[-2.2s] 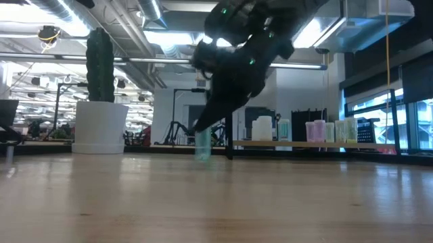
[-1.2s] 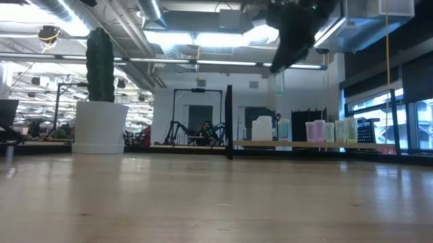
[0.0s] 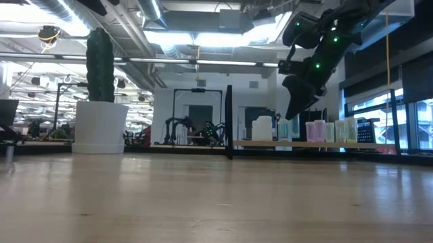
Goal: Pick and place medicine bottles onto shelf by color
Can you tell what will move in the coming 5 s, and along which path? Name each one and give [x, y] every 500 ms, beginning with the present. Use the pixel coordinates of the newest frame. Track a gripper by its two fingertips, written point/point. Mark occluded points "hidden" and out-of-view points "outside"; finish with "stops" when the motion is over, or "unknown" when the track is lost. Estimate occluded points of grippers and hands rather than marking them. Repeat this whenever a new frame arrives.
left gripper: [103, 16]/[106, 13] [103, 16]/[106, 13] [104, 16]/[108, 13] [104, 16]/[108, 13] [104, 16]/[108, 13] [104, 16]/[108, 13] [74, 20]/[78, 18] outside outside outside outside
right gripper: [287, 119]/[290, 118] [284, 123]/[288, 122] [282, 124]/[286, 123] [281, 125]/[286, 123] [280, 118]/[285, 116] [279, 111]/[285, 109] [276, 61]/[281, 61] [257, 25]/[263, 25] [252, 20]/[258, 18] stops

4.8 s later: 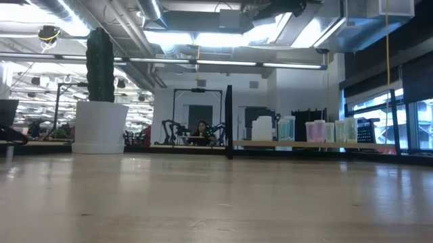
translucent pink medicine bottle: hidden hidden hidden hidden hidden [2, 51] [117, 80] [183, 107] [198, 128] [210, 145] [210, 146]
left gripper: outside outside outside outside outside [1, 36]/[6, 34] [113, 68]/[116, 66] [178, 98]/[181, 95] [195, 121]/[197, 118] [208, 139]/[210, 136] [208, 138]/[210, 136]
right gripper: [252, 20]/[258, 18] [252, 20]/[258, 18] [252, 20]/[258, 18] [252, 20]/[258, 18] [252, 20]/[258, 18] [252, 20]/[258, 18] [285, 21]/[289, 20] [301, 22]/[304, 20] stops

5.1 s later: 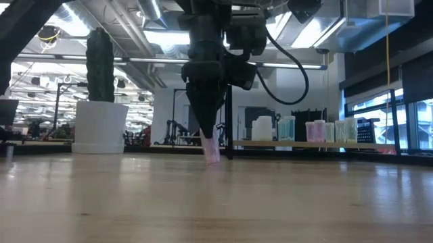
left gripper: [208, 138]/[210, 136] [204, 109]/[206, 109] [201, 78]/[203, 80] [189, 38]/[191, 43] outside outside outside outside outside outside outside
right gripper: [301, 22]/[304, 20] [301, 23]/[304, 20] [301, 23]/[304, 21] [300, 23]/[304, 21] [297, 23]/[300, 21] [253, 28]/[251, 24] [223, 76]/[220, 73] [220, 78]/[217, 75] [219, 77]/[216, 74] [218, 79]/[215, 75] [208, 99]/[204, 95]

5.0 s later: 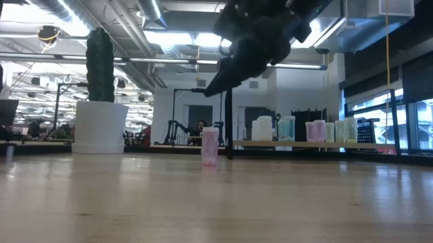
translucent pink medicine bottle: [210, 146] [210, 146] [203, 157] [200, 157] stops
left gripper: outside outside outside outside outside outside outside [144, 44]/[172, 31] [181, 108]/[209, 89] [187, 145]/[214, 129] [185, 149]/[212, 136]
right gripper: [207, 97]/[204, 93] [215, 129]/[203, 125] [207, 132]/[198, 128] [206, 131]/[202, 127] [208, 134]/[190, 116] [204, 137]/[186, 122] [234, 90]/[222, 76] [256, 46]/[249, 34] [261, 27]/[253, 20] stops

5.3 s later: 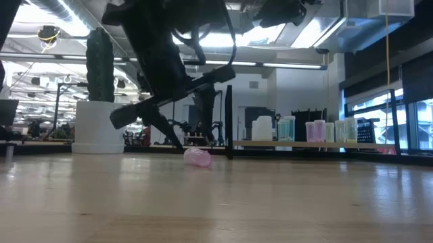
translucent pink medicine bottle: [198, 157] [199, 157] [198, 157] [198, 157] [198, 157] [198, 145] [199, 115] [200, 38] [200, 26] stops
left gripper: [183, 151]/[210, 140] [196, 167]/[221, 151] [190, 166]/[215, 153] [189, 166]/[213, 154] [192, 166]/[207, 154] [191, 151]/[207, 143] [192, 117]/[209, 113] [193, 33]/[211, 36] [189, 22]/[208, 25] stops
right gripper: [260, 26]/[253, 20] [259, 26]/[253, 20] [259, 25]/[253, 20] [258, 25]/[253, 20] [258, 25]/[253, 20] [258, 25]/[253, 20] [258, 24]/[253, 20] [256, 23]/[251, 18] [239, 13]/[234, 8] [224, 14]/[219, 7] [220, 25]/[214, 13]

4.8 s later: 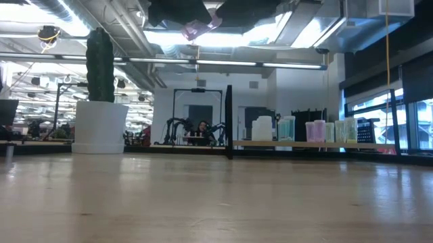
translucent pink medicine bottle: [201, 25] [201, 24] [201, 24] [201, 25] [201, 25] [201, 25] [205, 29] [213, 41] [256, 61] [321, 88] [325, 112]
left gripper: [190, 22]/[209, 24] [190, 21]/[210, 22] [190, 21]/[210, 22] [190, 21]/[209, 22] [189, 22]/[209, 22] [184, 23]/[211, 21] [180, 31]/[204, 26] [175, 48]/[185, 39] [176, 51]/[182, 42] [180, 47]/[189, 36] [188, 40]/[196, 30]
right gripper: [221, 25]/[216, 13] [219, 25]/[211, 12] [219, 24]/[208, 9] [215, 21]/[208, 11] [213, 20]/[207, 12] [212, 20]/[207, 12] [215, 23]/[210, 17] [221, 32]/[217, 26] [258, 52]/[260, 48] [316, 80]/[327, 76] [320, 107]/[329, 101]

